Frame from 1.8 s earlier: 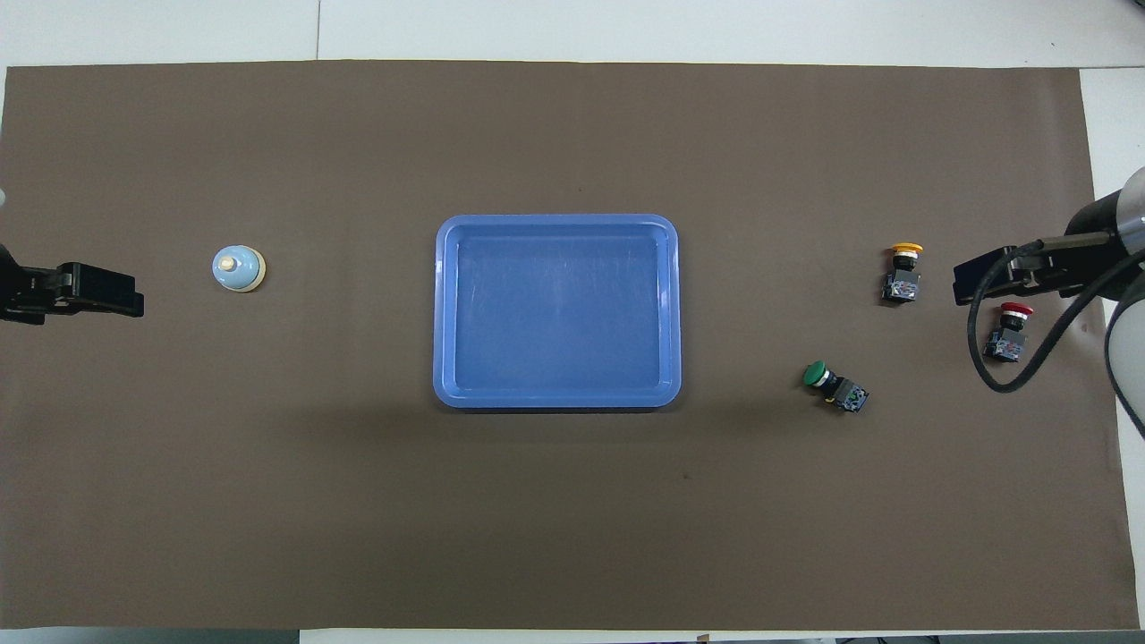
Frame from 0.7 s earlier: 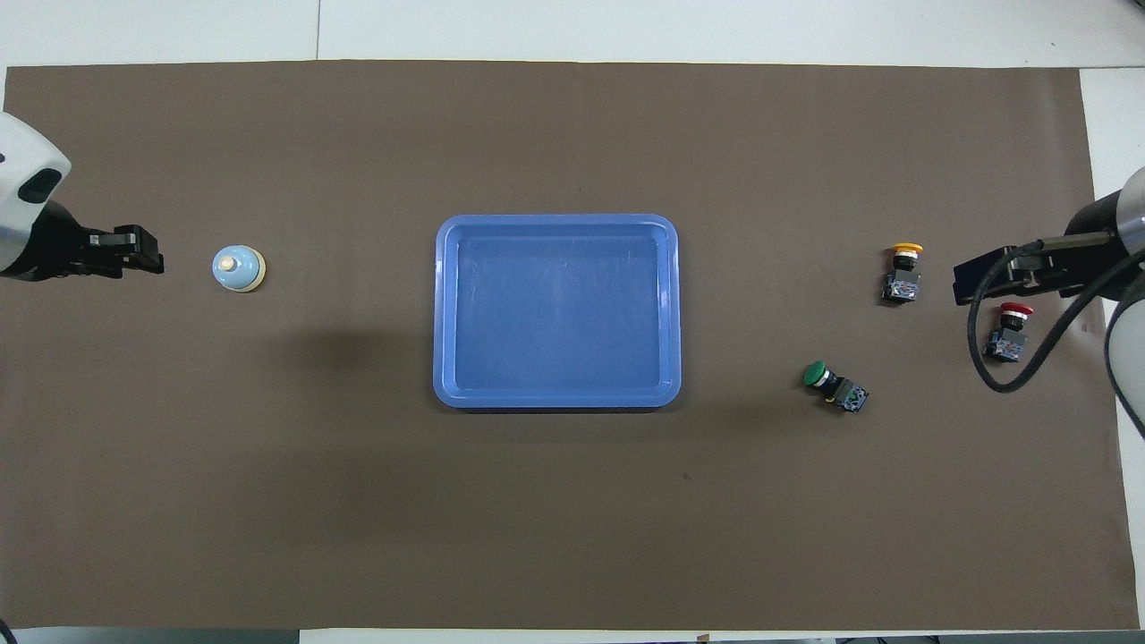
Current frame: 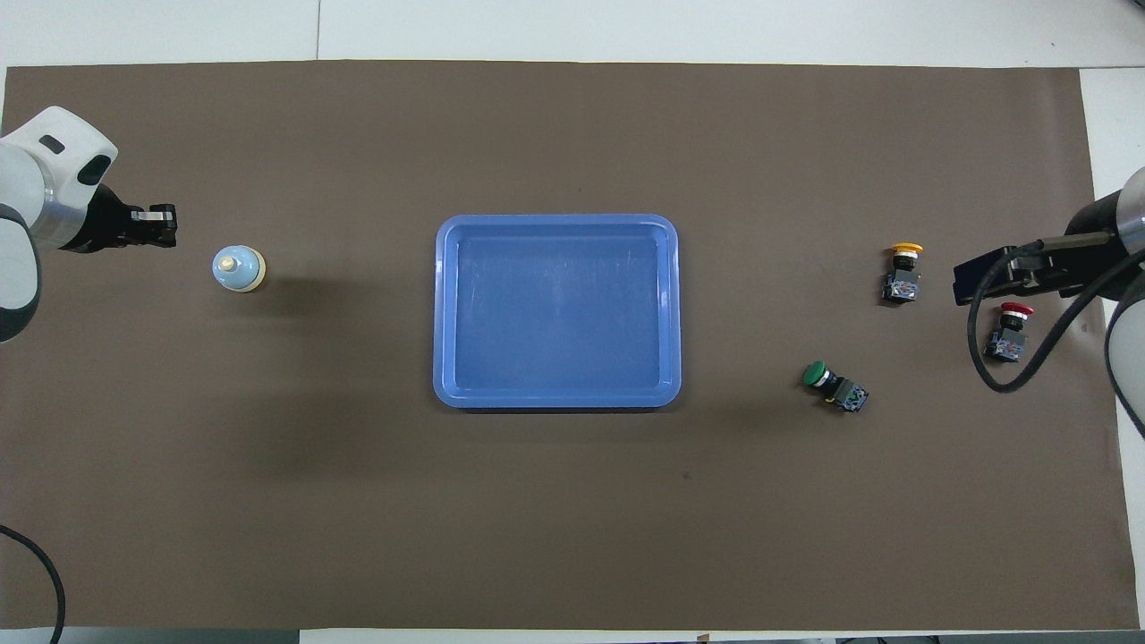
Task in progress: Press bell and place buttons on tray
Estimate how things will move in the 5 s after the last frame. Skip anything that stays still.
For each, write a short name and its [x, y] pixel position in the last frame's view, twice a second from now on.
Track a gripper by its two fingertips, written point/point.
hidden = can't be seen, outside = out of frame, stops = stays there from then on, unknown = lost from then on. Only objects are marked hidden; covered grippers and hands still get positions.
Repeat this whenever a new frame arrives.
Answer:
robot's left gripper: [165, 236]/[165, 236] [192, 239]/[192, 239] [208, 252]/[208, 252] [216, 255]/[216, 255] [186, 259]/[161, 262] [130, 293]/[40, 305] [123, 303]/[29, 314] stops
robot's right gripper: [1061, 285]/[963, 293] [1061, 285]/[963, 293] [1061, 285]/[963, 293] [1061, 285]/[963, 293] [1061, 285]/[963, 293] [1061, 285]/[963, 293] [1073, 293]/[975, 299] [1042, 310]/[946, 321] [987, 354]/[907, 388] [943, 383]/[884, 430] [908, 373]/[863, 422]

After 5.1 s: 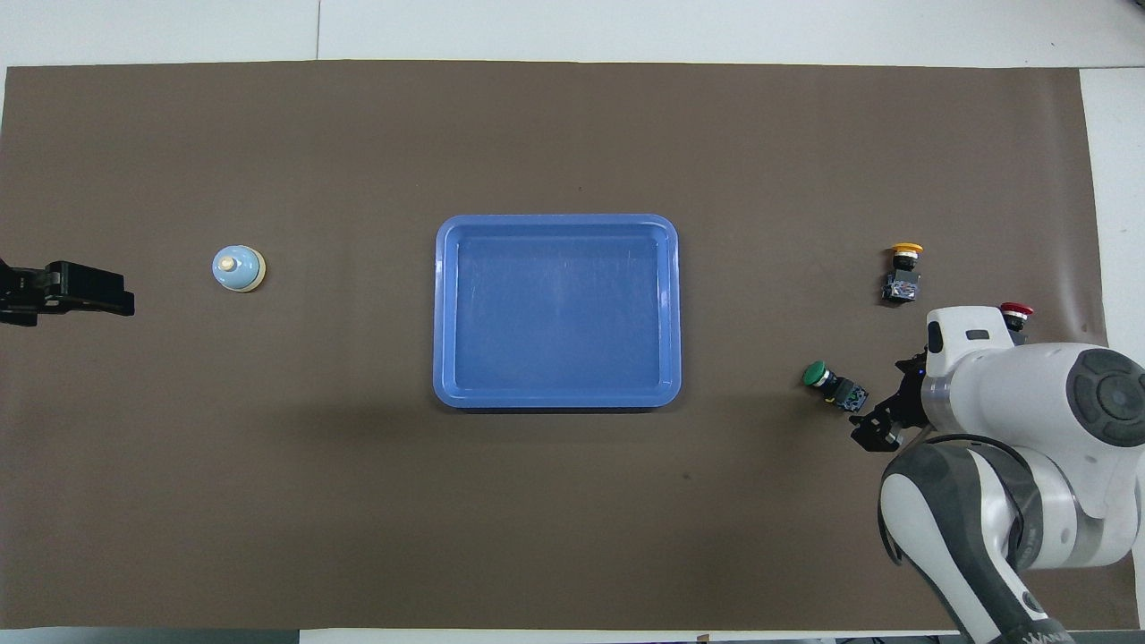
green push button: [836, 386] [836, 386] [836, 386] [836, 386] [835, 382] [833, 355] [812, 328] [747, 299] [695, 277] [623, 276] [616, 288]
robot's right gripper: [901, 368]/[858, 419] [864, 343]/[830, 396] [855, 353]/[822, 405] [853, 362]/[823, 412] [842, 376]/[828, 400] [845, 368]/[830, 391] [816, 321]/[791, 336] [746, 300]/[717, 309] [720, 282]/[690, 288] [630, 279]/[602, 282] [635, 289]/[609, 292]

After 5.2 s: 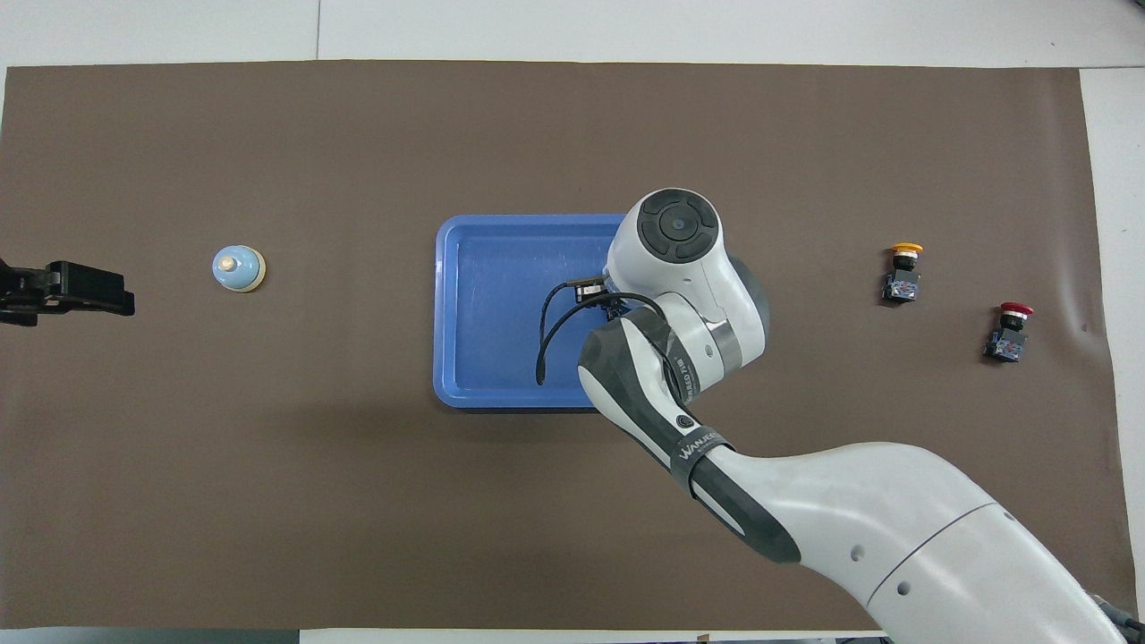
yellow push button: [904, 272] [904, 272] [904, 272] hidden [904, 272] [904, 272] [904, 272] [904, 270] [864, 250] [730, 253] [644, 270]
robot's right gripper: [633, 299]/[606, 301] [645, 304]/[602, 306] [685, 284]/[619, 280] [843, 240]/[771, 229] [963, 250]/[893, 238] [946, 276]/[882, 263] [932, 285]/[879, 274] [915, 283]/[888, 277] [885, 256]/[854, 252] [752, 264]/[721, 260] [617, 290]/[587, 285]

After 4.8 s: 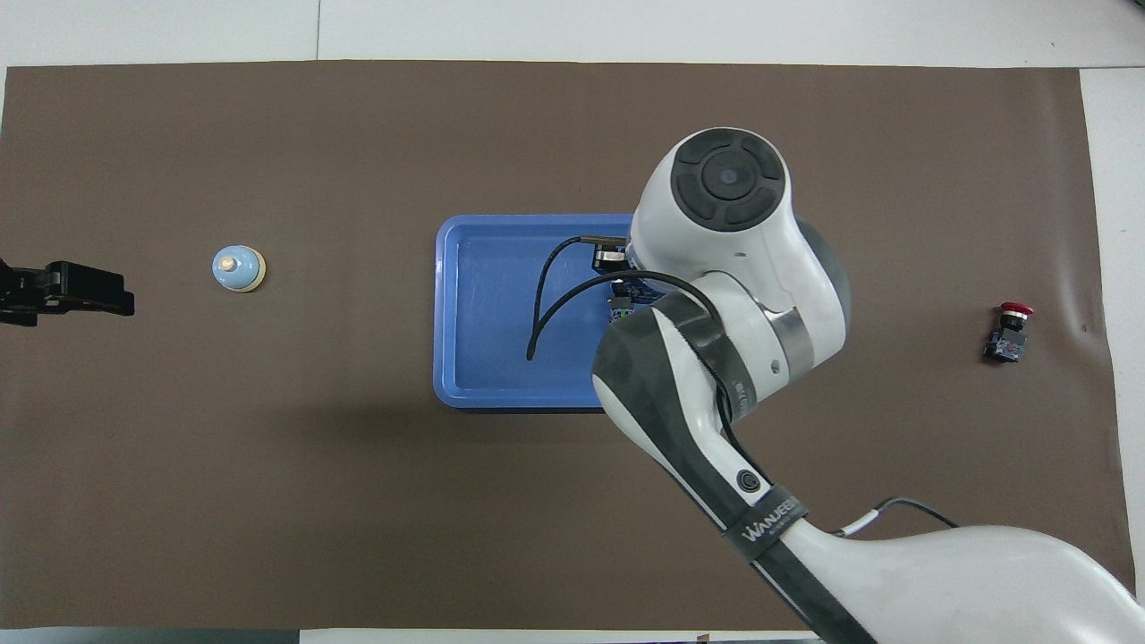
yellow push button: [644, 270] hidden hidden [556, 311] stops
robot's right gripper: [664, 282]/[633, 278] [572, 296]/[544, 291] [565, 322]/[539, 318] [587, 327]/[535, 313] [692, 274]/[623, 252] [912, 246]/[831, 234] [1079, 266]/[999, 256] [1067, 319]/[996, 305] [1051, 337]/[985, 322] [1024, 337]/[986, 328] [1021, 327]/[991, 321]

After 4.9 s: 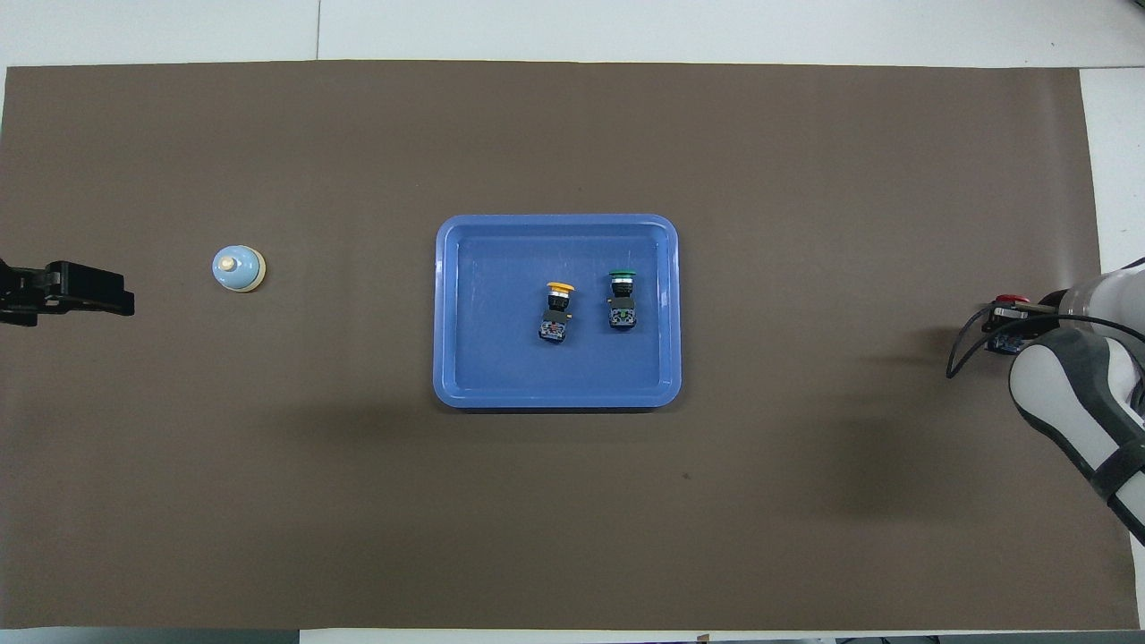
red push button: [1007, 324] [990, 269] [813, 272] [663, 275] hidden hidden hidden hidden [483, 343] stops
robot's right gripper: [1020, 330]/[990, 323] [1006, 279]/[971, 275] [832, 267]/[796, 260] [683, 288]/[647, 281] [558, 290]/[526, 282] [510, 312]/[480, 305] [504, 344]/[476, 339] [520, 351]/[459, 338] [636, 278]/[566, 253] [861, 225]/[776, 217] [1039, 237]/[946, 246]

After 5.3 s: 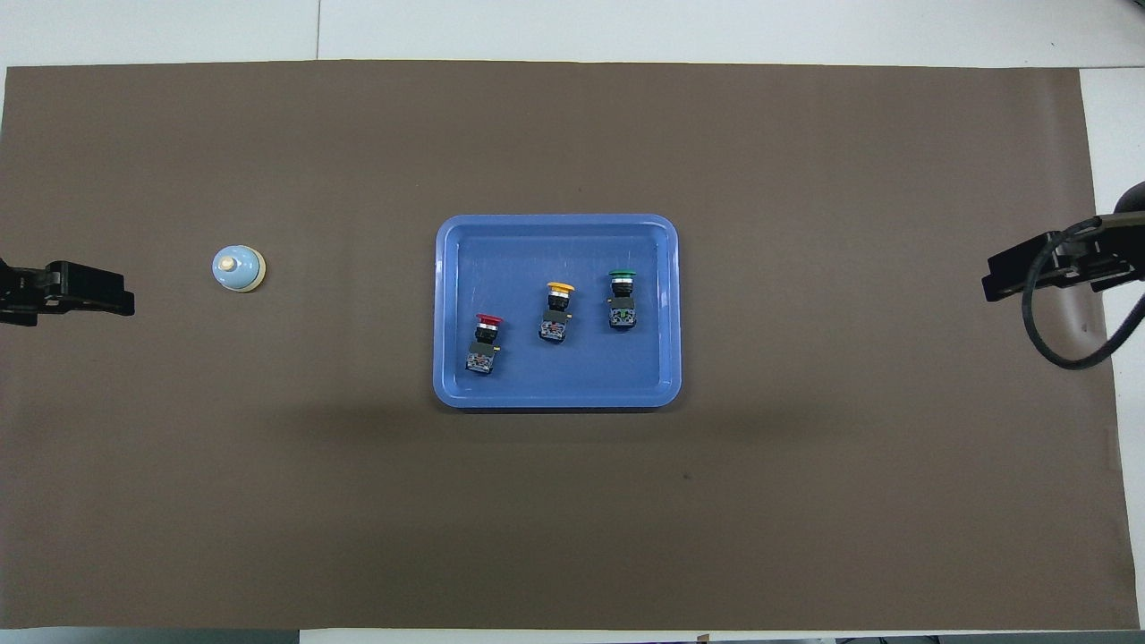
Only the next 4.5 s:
robot's left gripper: [122, 304]/[28, 316] [122, 304]/[28, 316] [122, 304]/[28, 316] [122, 304]/[28, 316] [122, 304]/[28, 316] [122, 304]/[28, 316] [122, 304]/[28, 315] [105, 285]/[69, 290] [152, 245]/[152, 245] [190, 247]/[190, 247]

